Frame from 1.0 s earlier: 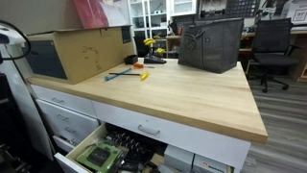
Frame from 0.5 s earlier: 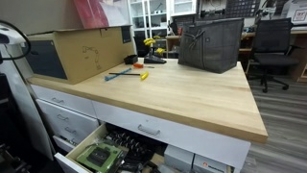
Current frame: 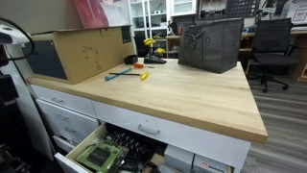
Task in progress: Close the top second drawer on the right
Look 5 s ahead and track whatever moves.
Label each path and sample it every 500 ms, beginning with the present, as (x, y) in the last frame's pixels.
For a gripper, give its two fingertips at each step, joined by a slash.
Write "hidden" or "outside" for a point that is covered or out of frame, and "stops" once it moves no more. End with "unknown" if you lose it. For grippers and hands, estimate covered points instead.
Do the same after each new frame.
white drawer with metal handle: (133, 162) (133, 162) (133, 162) (133, 162) (133, 162) (133, 162) (136, 161) (147, 158) (157, 155) (159, 152) (159, 152)
gripper: (12, 110)/outside (46, 129)/(34, 116) (82, 167)/(78, 152) outside outside outside outside outside (149, 152)/(149, 152) (136, 146)/(135, 145) (114, 143)/(114, 143)

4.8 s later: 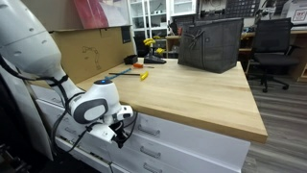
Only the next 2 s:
gripper: (123, 147)/(123, 147) (104, 136)/(104, 136) (87, 118)/(87, 118) (75, 93)/(75, 93) (59, 71)/(59, 71)

